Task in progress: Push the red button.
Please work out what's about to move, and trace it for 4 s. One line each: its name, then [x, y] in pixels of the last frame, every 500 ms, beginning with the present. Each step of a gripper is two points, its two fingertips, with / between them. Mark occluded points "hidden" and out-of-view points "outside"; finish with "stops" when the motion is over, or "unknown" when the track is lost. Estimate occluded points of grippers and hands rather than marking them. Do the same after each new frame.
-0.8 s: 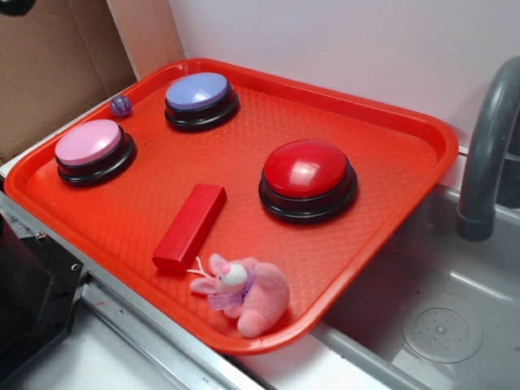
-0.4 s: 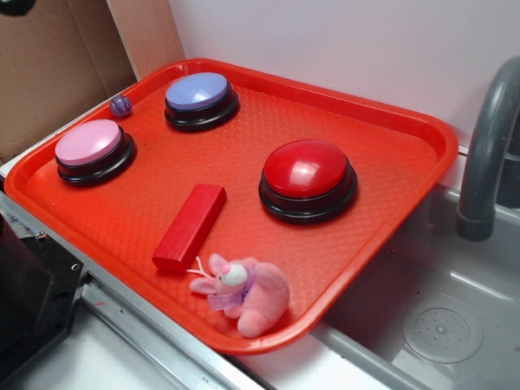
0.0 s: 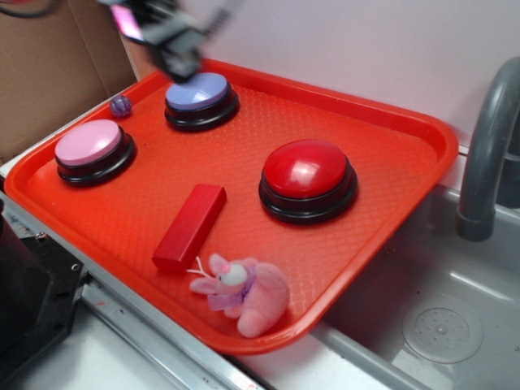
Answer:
robot's right gripper: [152, 53]/[186, 84] [274, 130]/[308, 170] [282, 154]/[318, 191] [265, 126]/[299, 162] [228, 80]/[259, 114] [189, 62]/[220, 91] [168, 57]/[199, 85] [142, 52]/[176, 78] [133, 40]/[167, 65]

